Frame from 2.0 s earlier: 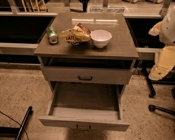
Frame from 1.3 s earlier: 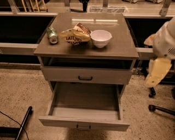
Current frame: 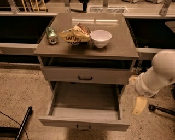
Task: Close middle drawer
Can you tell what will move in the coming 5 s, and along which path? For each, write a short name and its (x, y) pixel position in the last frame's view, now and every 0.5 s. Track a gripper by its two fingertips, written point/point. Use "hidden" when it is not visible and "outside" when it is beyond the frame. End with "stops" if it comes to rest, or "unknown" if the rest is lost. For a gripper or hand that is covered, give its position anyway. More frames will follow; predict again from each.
grey drawer with black handle: (85, 106) (85, 106) (85, 106) (85, 106) (85, 106) (85, 106) (85, 106) (85, 106) (85, 106) (85, 104) (86, 98)
robot gripper: (129, 80)/(135, 114) (121, 100)/(123, 121) (115, 113)/(116, 119) (115, 114)/(116, 119) (114, 115)/(115, 119) (110, 124)/(111, 128) (105, 135)/(106, 139) (101, 137)/(102, 139) (100, 133)/(102, 139) (100, 127)/(102, 139) (102, 118)/(104, 139)

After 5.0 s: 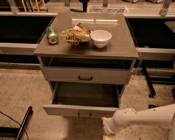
grey drawer with black handle: (86, 98) (86, 97) (86, 97) (86, 97) (86, 97) (86, 97) (86, 95) (86, 91) (87, 89) stops
robot gripper: (102, 118)/(104, 139) (101, 123)/(103, 139) (101, 124)/(103, 136) (100, 122)/(102, 129) (100, 120)/(101, 123) (99, 115)/(99, 122) (100, 110)/(99, 129) (102, 105)/(99, 131) (100, 106)/(98, 128) (100, 103)/(99, 117) (101, 100)/(99, 115)

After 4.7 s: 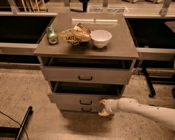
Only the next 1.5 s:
grey drawer with black handle: (87, 89) (87, 88) (87, 86) (87, 85)
robot gripper: (100, 102)/(99, 114) (101, 99)/(100, 115) (103, 95)/(100, 116) (104, 93)/(101, 117)

